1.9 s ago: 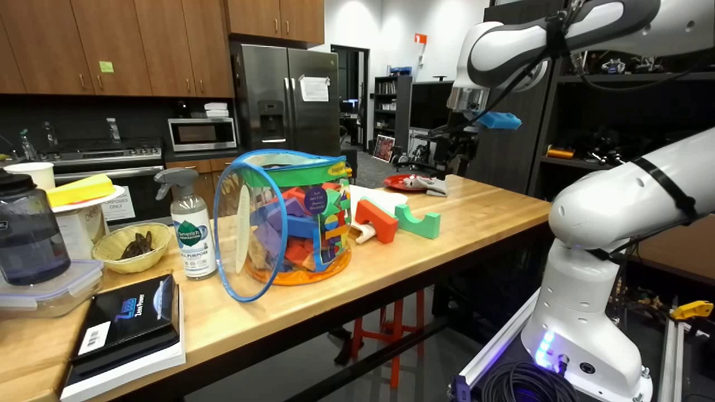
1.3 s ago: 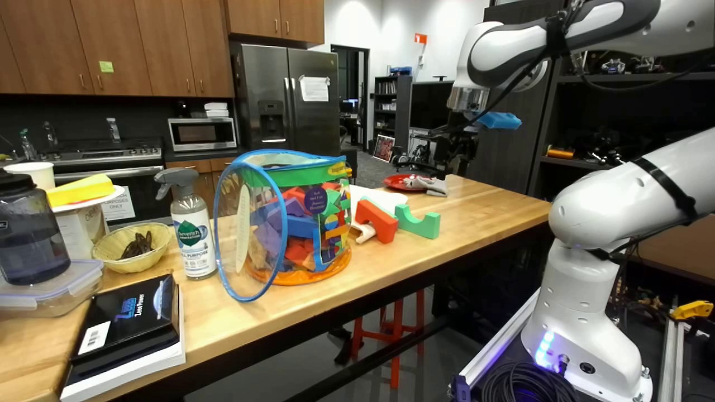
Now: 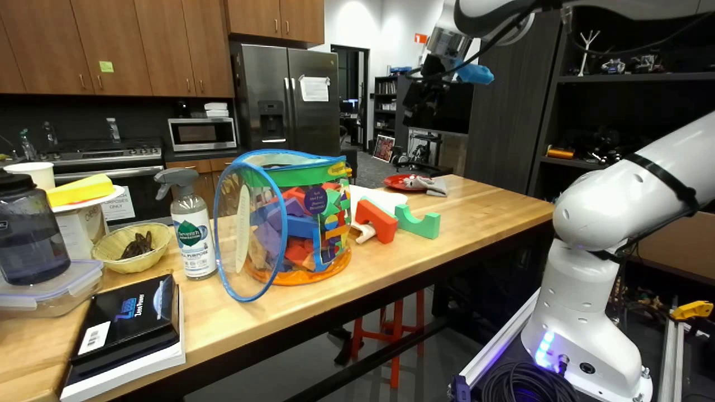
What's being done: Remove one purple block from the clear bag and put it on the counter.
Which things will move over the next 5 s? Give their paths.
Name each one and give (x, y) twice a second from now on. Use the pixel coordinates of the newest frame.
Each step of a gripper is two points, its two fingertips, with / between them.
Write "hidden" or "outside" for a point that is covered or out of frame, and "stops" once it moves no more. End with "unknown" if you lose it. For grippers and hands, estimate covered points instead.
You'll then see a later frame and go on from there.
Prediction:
gripper: (423, 126)/(406, 128) (374, 111)/(358, 114) (333, 107)/(317, 110) (298, 119)/(282, 123) (288, 152)/(273, 159) (300, 165)/(288, 173) (307, 176)/(295, 186) (307, 193)/(296, 204) (307, 199)/(296, 211) (305, 200)/(298, 208) (304, 202)/(302, 206)

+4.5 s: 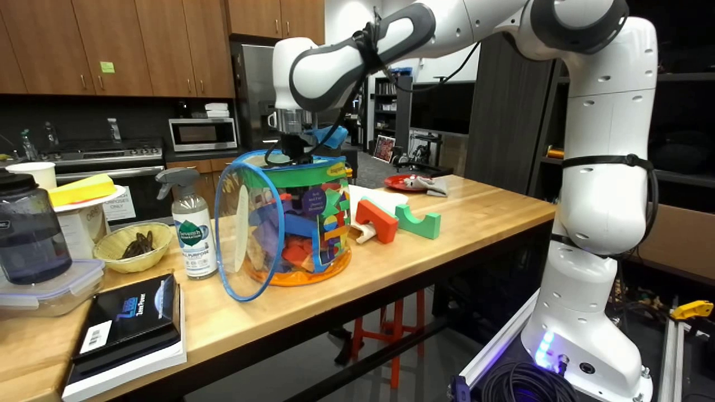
purple arch block: (279, 212) (280, 207) (286, 200) (292, 184) (297, 159) (301, 127) (317, 105) (340, 93) (369, 97) (387, 111) (389, 137)
gripper: (305, 200)/(298, 208) (305, 203)/(302, 206) (307, 198)/(306, 200) (310, 183)/(309, 184) (315, 158)/(314, 158) (318, 126)/(317, 126) (330, 104)/(330, 105) (356, 94)/(355, 94) (386, 98)/(385, 98) (403, 113)/(402, 113) (402, 140)/(401, 140)

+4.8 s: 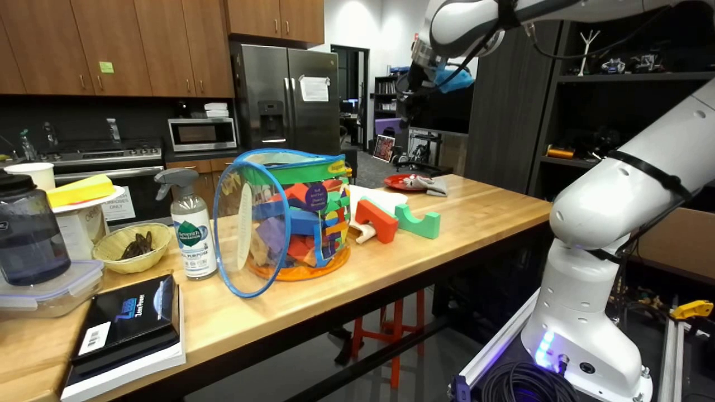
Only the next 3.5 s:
purple arch block: (389, 127) (389, 152) (389, 167) (388, 178) (385, 182) (384, 190) (397, 213) (413, 232)
gripper: (403, 129)/(402, 129) (402, 154)/(401, 154) (404, 174)/(403, 174) (402, 181)/(402, 182) (399, 186)/(399, 187) (395, 185)/(395, 186) stops

